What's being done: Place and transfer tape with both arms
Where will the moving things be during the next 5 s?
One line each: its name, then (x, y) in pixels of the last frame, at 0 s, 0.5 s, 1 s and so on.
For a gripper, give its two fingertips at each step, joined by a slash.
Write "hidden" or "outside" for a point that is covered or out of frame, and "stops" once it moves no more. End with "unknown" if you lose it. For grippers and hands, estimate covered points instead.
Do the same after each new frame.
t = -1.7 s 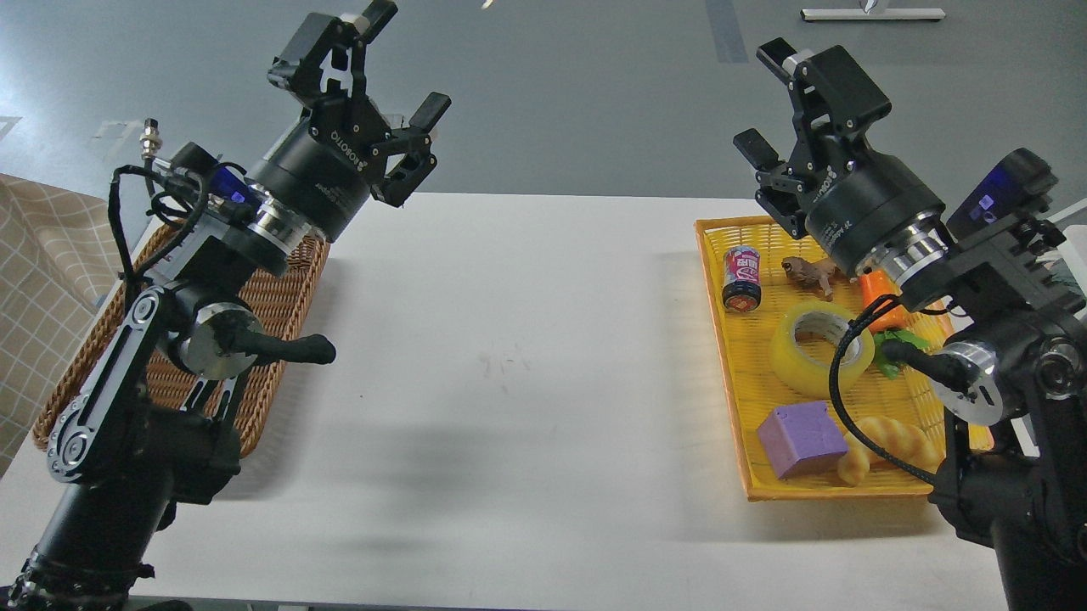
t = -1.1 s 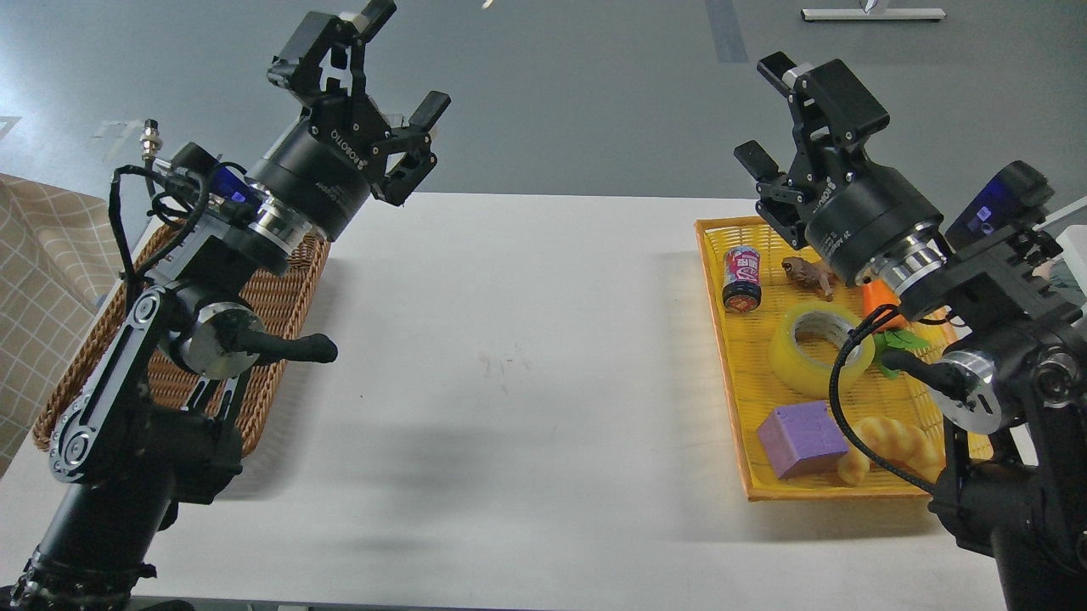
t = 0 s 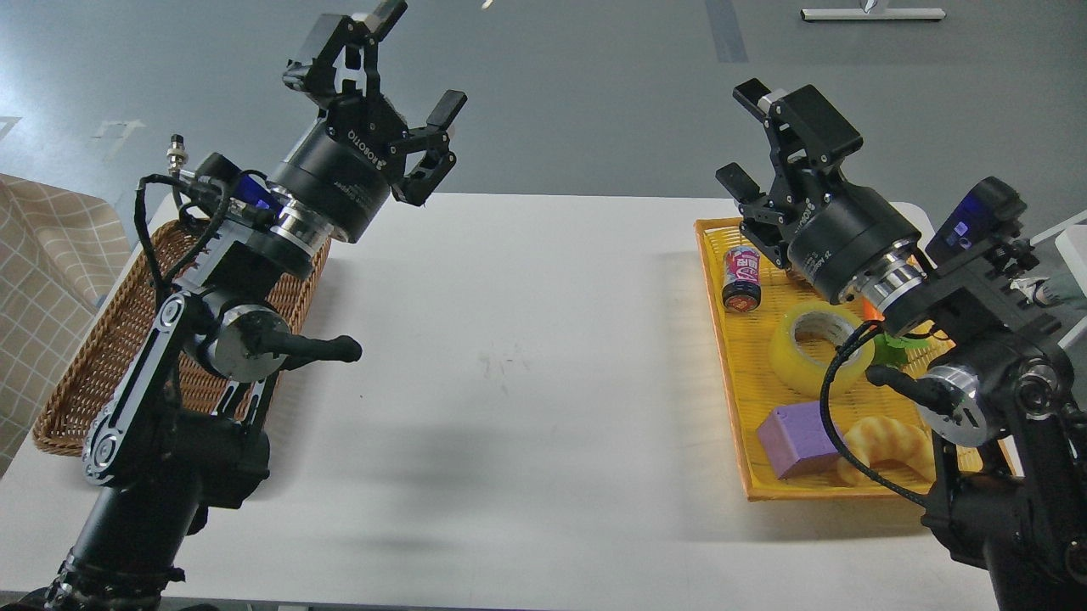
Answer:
robot's left gripper: (396, 3)/(453, 88) (373, 1)/(430, 86) (366, 2)/(426, 86) (363, 5)/(425, 88) (365, 10)/(427, 92) (346, 4)/(412, 85) (335, 15)/(401, 95) (329, 15)/(396, 94) (305, 4)/(375, 84) (297, 10)/(367, 89) (297, 14)/(367, 92)
robot's right gripper: (744, 85)/(724, 163) (742, 71)/(722, 147) (764, 81)/(805, 124) (800, 181)/(871, 188) (840, 139)/(892, 173) (877, 170)/(937, 198) (838, 303)/(904, 319) (844, 312)/(906, 333) (816, 329)/(876, 339) (827, 336)/(868, 340) (829, 339)/(860, 342)

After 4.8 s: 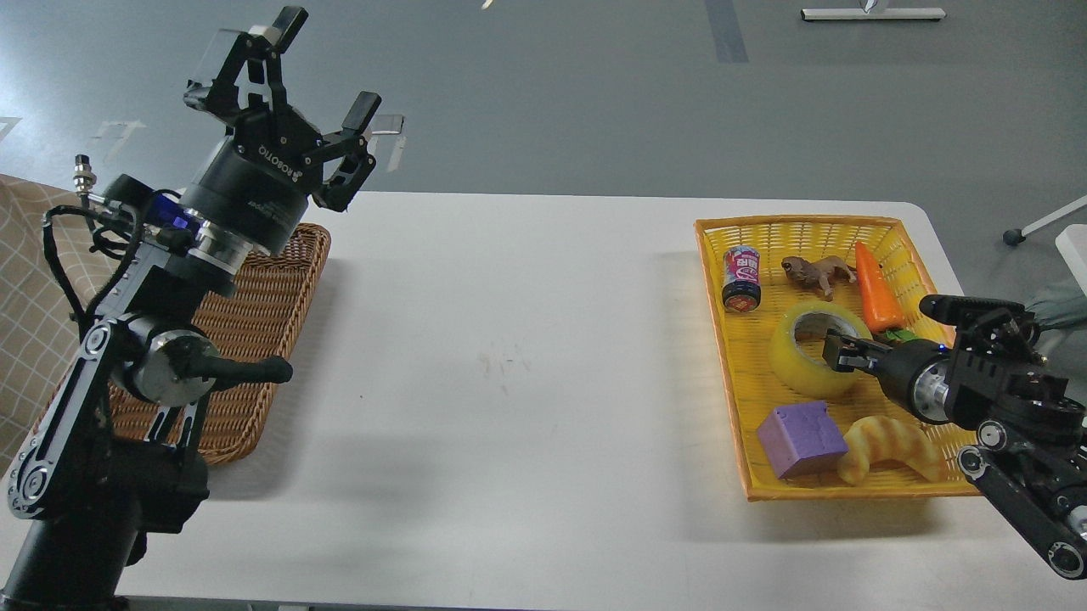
yellow tape roll: (822, 350) (818, 351) (806, 353) (789, 265) (637, 232) (537, 292) (530, 344) (540, 374) stops
robot's left gripper: (296, 11)/(367, 90) (292, 13)/(362, 91) (300, 26)/(369, 103) (303, 32)/(371, 108) (305, 37)/(373, 112) (303, 36)/(371, 112) (296, 40)/(364, 115) (290, 49)/(358, 123) (283, 59)/(350, 131) (280, 54)/(348, 127) (281, 40)/(350, 115)
robot's right gripper: (828, 338)/(862, 341) (833, 339)/(856, 341) (823, 340)/(842, 342) (824, 274)/(836, 275) (673, 164)/(683, 162) (550, 274)/(559, 270) (550, 335)/(560, 330) (548, 355)/(574, 341) (537, 320)/(596, 299) (573, 130)/(634, 145) outside/(713, 32)

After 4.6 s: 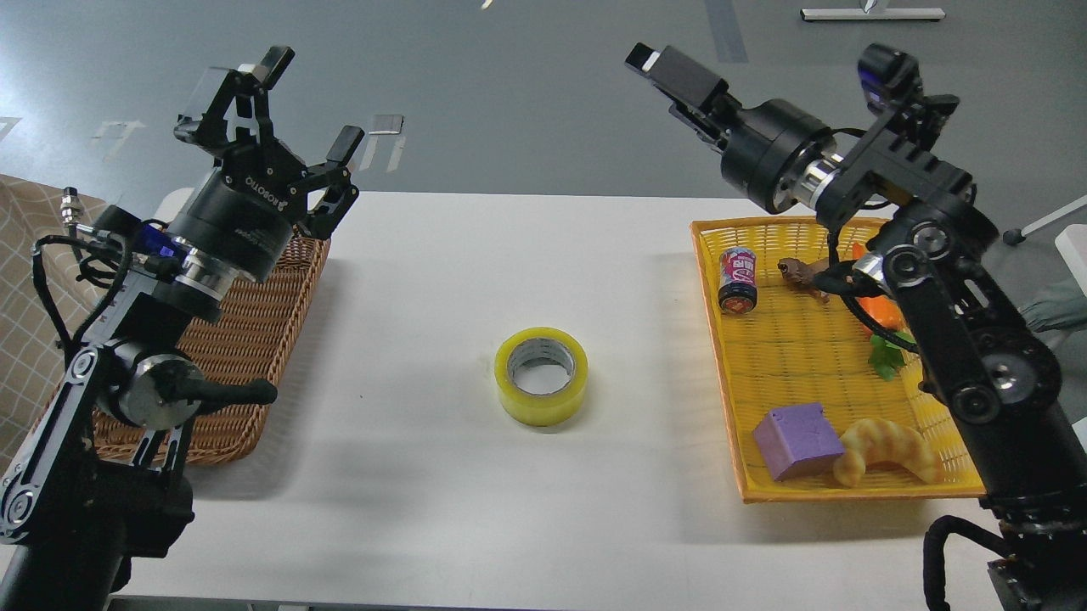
robot's left gripper: (283, 52)/(350, 125) (264, 19)/(339, 97) outside/(319, 62) (455, 156)/(404, 159) (562, 255)/(504, 236) (560, 284)/(503, 269) (583, 315)/(527, 300) (568, 319)/(513, 298) (557, 341)/(503, 313) (552, 352)/(509, 327) (540, 348)/(513, 332)
robot's right gripper: (625, 63)/(666, 107) outside/(723, 13) outside/(748, 20) outside/(758, 4) outside/(759, 21) outside/(760, 23) outside/(758, 41) outside/(765, 53) outside/(766, 64) outside/(770, 76) outside/(775, 83)

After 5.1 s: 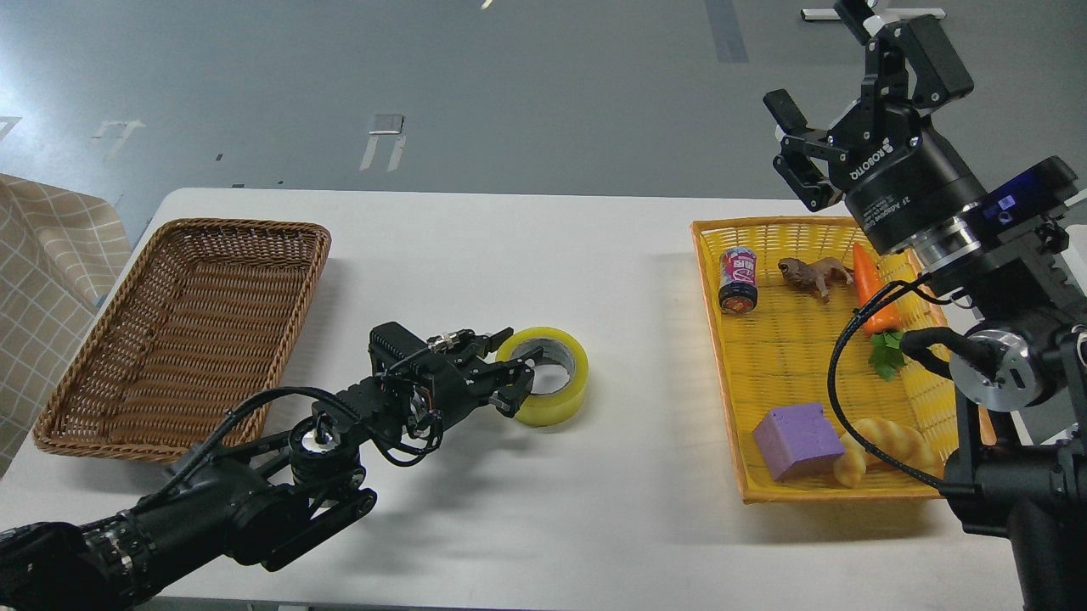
yellow tape roll: (542, 375) (546, 370) (550, 365) (547, 354) (474, 279) (352, 222) (225, 244) (169, 296) (173, 327) stops
robot's left gripper: (541, 352)/(513, 335) (535, 351)/(527, 346) (528, 339)/(527, 338) (534, 323)/(534, 322) (458, 239)/(458, 239) (326, 175)/(324, 174) (206, 210)/(201, 207) (139, 269)/(128, 263) (165, 298)/(121, 274) (184, 292)/(118, 261) (152, 89)/(104, 115)
robot's right gripper: outside/(775, 86) (847, 8)/(777, 94) (844, 26)/(775, 109) (843, 34)/(775, 116) (841, 38)/(774, 120) (835, 42)/(769, 123) (828, 45)/(763, 126) (824, 57)/(762, 136) (825, 63)/(764, 140) stops

